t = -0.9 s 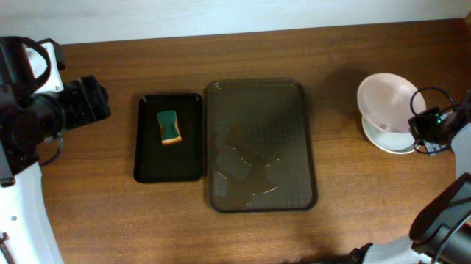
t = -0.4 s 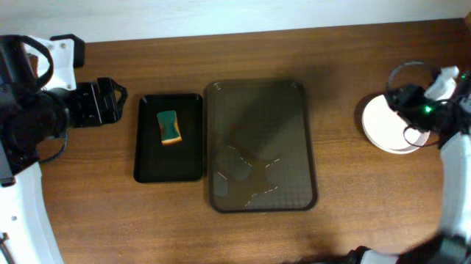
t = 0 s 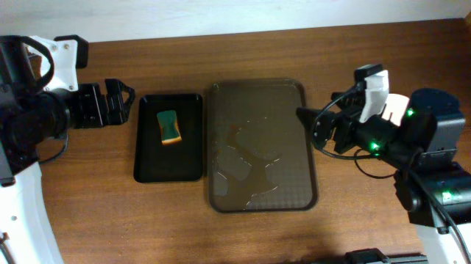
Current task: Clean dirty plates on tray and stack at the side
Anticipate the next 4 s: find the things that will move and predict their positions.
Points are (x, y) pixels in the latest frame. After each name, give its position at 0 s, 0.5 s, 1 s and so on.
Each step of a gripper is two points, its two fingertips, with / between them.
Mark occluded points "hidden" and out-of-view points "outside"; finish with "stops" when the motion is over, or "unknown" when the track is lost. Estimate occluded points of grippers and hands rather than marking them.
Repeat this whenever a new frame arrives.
robot's left gripper: (86, 95)/(133, 92) (86, 95)/(133, 93) (87, 96)/(134, 93) (87, 96)/(134, 93) (55, 106)/(116, 110) (96, 164)/(147, 166) (122, 171)/(163, 175) stops
robot's right gripper: (298, 111)/(330, 96) (317, 134)/(357, 111) (315, 167)/(353, 153) (311, 166)/(349, 153) stops

